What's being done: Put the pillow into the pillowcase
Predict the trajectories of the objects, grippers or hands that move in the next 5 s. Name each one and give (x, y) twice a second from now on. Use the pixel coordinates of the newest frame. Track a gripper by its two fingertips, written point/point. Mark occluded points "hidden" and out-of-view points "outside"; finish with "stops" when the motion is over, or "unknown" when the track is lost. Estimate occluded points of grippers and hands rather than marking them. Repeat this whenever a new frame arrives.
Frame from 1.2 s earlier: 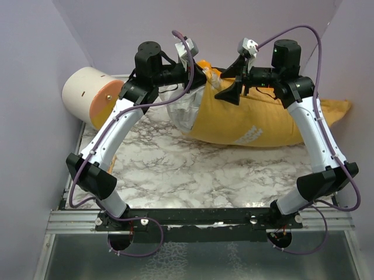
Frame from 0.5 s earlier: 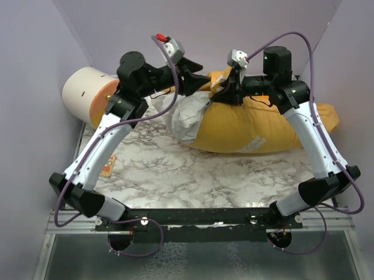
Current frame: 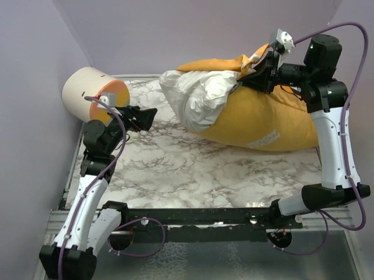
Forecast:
white pillow: (238, 107) (231, 99) (229, 104) (229, 105) (230, 104) (222, 108) (204, 136) (201, 133) (201, 133) (209, 134) (222, 135)
orange Mickey Mouse pillowcase: (254, 108) (250, 101) (249, 103) (248, 104) (249, 104) (237, 111) (222, 139) (221, 137) (222, 136) (226, 128) (230, 115)
robot's left gripper: (140, 105)/(155, 107) (136, 103)/(139, 96) (153, 104)/(149, 95) (163, 107)/(157, 96) (164, 87)/(164, 87) (154, 61)/(154, 61) (167, 55)/(167, 55) (173, 52)/(173, 52) (163, 65)/(163, 65) (153, 82)/(153, 82) (174, 122)/(174, 122)
robot's right gripper: (236, 80)/(237, 79) (259, 58)/(259, 57) (260, 66)/(260, 64) (260, 66)/(260, 64) (261, 68)/(261, 66) (263, 75)/(264, 53) (255, 101)/(253, 80) (219, 145)/(216, 119) (222, 142)/(225, 126) (243, 83)/(244, 82) (249, 102)/(260, 87)

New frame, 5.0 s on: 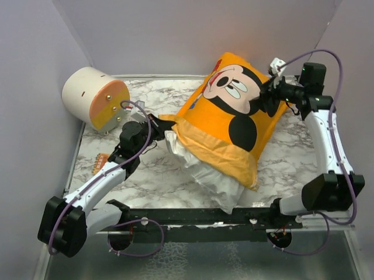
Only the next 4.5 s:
white pillow: (222, 135) (225, 135) (225, 136) (225, 123) (220, 91) (203, 68) (196, 62) (208, 60) stops
orange Mickey Mouse pillowcase: (230, 115) (232, 115) (233, 116) (228, 107) (216, 85) (200, 78) (196, 76) (203, 76) stops
robot's left gripper: (174, 121)/(174, 121) (175, 127)/(175, 127) (178, 129)/(178, 129) (177, 122)/(177, 122) (171, 40)/(171, 40) (138, 10)/(138, 10) (138, 4)/(138, 4) outside outside outside
robot's right gripper: (249, 101)/(259, 87) (251, 155)/(256, 132) (251, 174)/(252, 154) (250, 150)/(250, 149) (278, 30)/(279, 28) (274, 21)/(276, 20) (253, 39)/(256, 36) (299, 64)/(305, 58) (269, 88)/(264, 89) (277, 66)/(265, 75)

